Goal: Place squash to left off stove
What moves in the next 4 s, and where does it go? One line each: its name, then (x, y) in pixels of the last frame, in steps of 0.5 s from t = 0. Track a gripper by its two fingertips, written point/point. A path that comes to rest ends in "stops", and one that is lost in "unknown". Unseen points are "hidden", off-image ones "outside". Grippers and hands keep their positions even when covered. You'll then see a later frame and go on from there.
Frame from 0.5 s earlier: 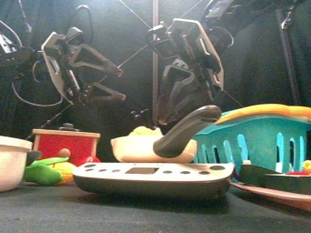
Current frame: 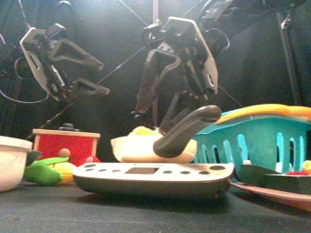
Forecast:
yellow-orange toy squash: (145, 136) (146, 138) (146, 139) (146, 141) (144, 141) (142, 137) (128, 118) (89, 104) (90, 163)
left gripper: (103, 67)/(109, 91) (103, 67)/(109, 91) (103, 67)/(109, 91) (103, 67)/(109, 91) (103, 67)/(109, 91) (103, 66)/(109, 91) (100, 63)/(106, 88) (91, 53)/(95, 80) (90, 53)/(95, 80)
right gripper: (139, 112)/(161, 132) (139, 123)/(161, 138) (138, 134)/(160, 144) (139, 143)/(159, 149) (145, 145)/(157, 150) (147, 143)/(156, 148) (132, 125)/(144, 133) (86, 98)/(100, 111) (65, 111)/(88, 128)

